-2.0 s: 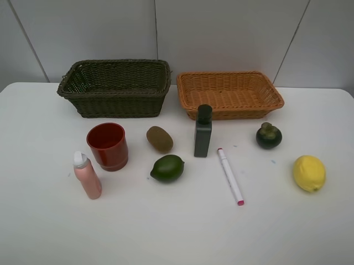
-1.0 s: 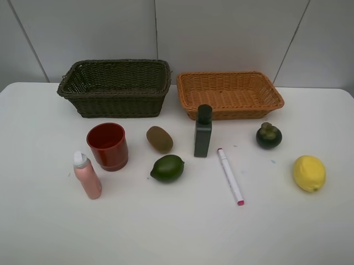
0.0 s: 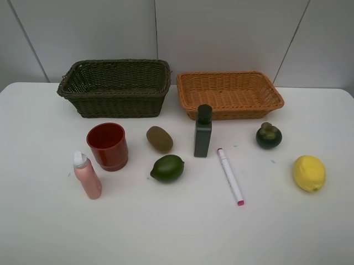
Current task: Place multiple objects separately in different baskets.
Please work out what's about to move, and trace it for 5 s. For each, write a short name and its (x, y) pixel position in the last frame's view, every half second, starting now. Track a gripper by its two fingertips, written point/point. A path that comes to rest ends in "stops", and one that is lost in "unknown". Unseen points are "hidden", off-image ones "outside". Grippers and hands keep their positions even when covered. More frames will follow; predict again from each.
yellow lemon: (309, 173) (309, 173) (309, 173) (309, 173) (309, 173) (309, 173) (309, 174) (309, 174) (313, 159) (320, 130) (298, 74)
black gripper: outside outside (339, 136)/(353, 136) (315, 153)/(352, 152) (300, 165)/(341, 164) (290, 175)/(331, 174) (289, 178)/(326, 177) (293, 178)/(324, 176) (296, 163)/(328, 160) (302, 135)/(336, 132) (281, 79)/(314, 74)

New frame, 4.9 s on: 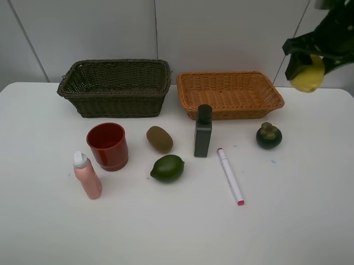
yellow lemon: (307, 73) (272, 74) (257, 90) (254, 96) stops
black gripper: (289, 79)/(323, 74) (258, 78)/(283, 74) (245, 95)/(268, 91) (242, 101)/(265, 97) (239, 101)/(266, 98) (240, 92)/(272, 89) (253, 73)/(288, 69) (259, 83)/(297, 80) (255, 118)/(291, 116) (251, 133)/(286, 132) (250, 142)/(284, 141)

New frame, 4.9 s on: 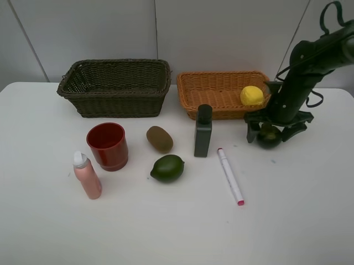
dark mangosteen: (269, 136) (268, 136) (268, 136) (276, 113) (281, 65) (257, 61) (237, 79) (223, 92) (221, 92) (220, 92) (218, 90)
black gripper: (249, 142)/(284, 141) (253, 144)/(280, 143) (254, 145)/(279, 144) (260, 121)/(287, 120) (264, 73)/(293, 73) (243, 69)/(267, 68) (224, 86)/(247, 85) (211, 100)/(233, 98) (209, 100)/(235, 97) (207, 100)/(236, 96) (201, 93)/(233, 91)

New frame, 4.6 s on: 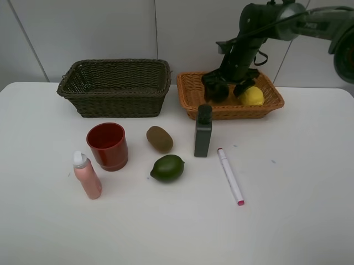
dark mangosteen: (219, 92) (218, 90) (217, 87) (216, 86) hidden hidden hidden hidden hidden hidden (216, 86)
dark rectangular bottle: (203, 131) (203, 131) (203, 131) (203, 131) (203, 131) (203, 131) (203, 131) (202, 131) (201, 100) (199, 70) (183, 47)
black gripper: (207, 100)/(236, 96) (198, 90)/(231, 90) (190, 80)/(226, 83) (187, 87)/(225, 91) (190, 116)/(229, 117) (187, 124)/(225, 125) (183, 134)/(220, 135) (194, 133)/(212, 132) (191, 103)/(211, 101) (189, 72)/(211, 70) (173, 50)/(195, 49)

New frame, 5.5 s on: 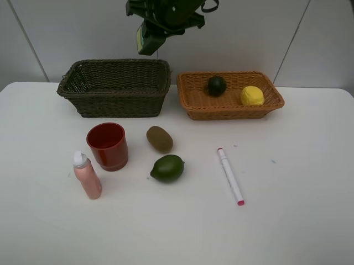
dark rectangular bottle: (154, 33) (147, 67) (143, 85) (143, 88) stops
black gripper: (143, 36)/(165, 38) (136, 70)/(156, 71) (133, 87)/(151, 88) (129, 89)/(155, 90) (126, 88)/(160, 86) (134, 69)/(169, 60) (146, 55)/(184, 43) (156, 47)/(201, 39) (173, 78)/(218, 71) (195, 121)/(239, 115) (208, 150)/(251, 145)

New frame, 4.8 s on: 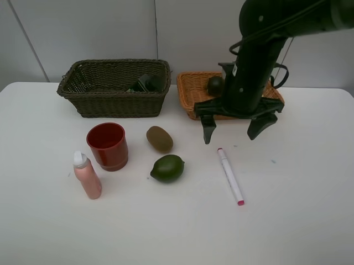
white marker with pink ends: (231, 177) (231, 177) (231, 177) (231, 177) (231, 177) (231, 177) (231, 177) (231, 177) (231, 177) (233, 172) (227, 115)
black gripper: (207, 144)/(251, 139) (209, 159)/(251, 155) (210, 171)/(251, 166) (210, 176)/(251, 171) (212, 183)/(252, 177) (212, 186)/(252, 180) (213, 188)/(251, 182) (217, 190)/(249, 184) (230, 188)/(239, 186) (232, 184)/(242, 181) (225, 126)/(236, 123)

